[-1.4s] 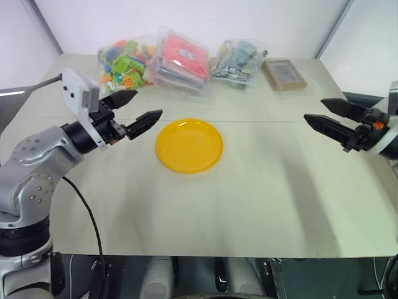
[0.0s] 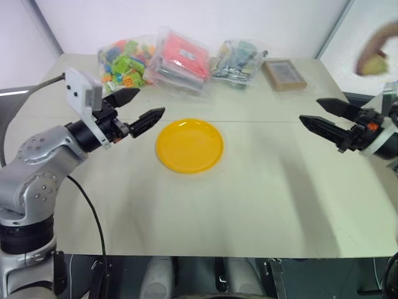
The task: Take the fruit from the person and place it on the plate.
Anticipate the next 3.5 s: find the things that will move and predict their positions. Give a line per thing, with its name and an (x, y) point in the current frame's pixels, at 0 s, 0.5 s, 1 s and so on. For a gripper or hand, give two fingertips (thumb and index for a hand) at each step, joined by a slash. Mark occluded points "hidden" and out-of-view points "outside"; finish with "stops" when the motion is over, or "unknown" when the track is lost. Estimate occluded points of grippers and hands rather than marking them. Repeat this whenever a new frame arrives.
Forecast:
yellow pear: (374, 65) (299, 41) (264, 55) (251, 58) (251, 56) (249, 55) (222, 97) (195, 136)
left gripper: (140, 89)/(165, 108) (143, 87)/(168, 106) (147, 84)/(171, 104) (148, 83)/(173, 102) (147, 82)/(173, 101) (146, 81)/(172, 100) (135, 97)/(162, 115) (127, 111)/(155, 128)
right gripper: (317, 100)/(300, 116) (298, 89)/(282, 99) (277, 75)/(261, 78) (263, 67)/(249, 68) (257, 64)/(244, 66) (251, 63)/(238, 66) (224, 99)/(213, 109) (198, 134)/(189, 149)
person's hand: (384, 57)/(359, 72) (303, 37)/(282, 48) (261, 48)/(245, 57) (245, 51)/(230, 59) (246, 49)/(230, 55) (252, 32)/(226, 55) (311, 85)/(277, 85) (358, 129)/(317, 108)

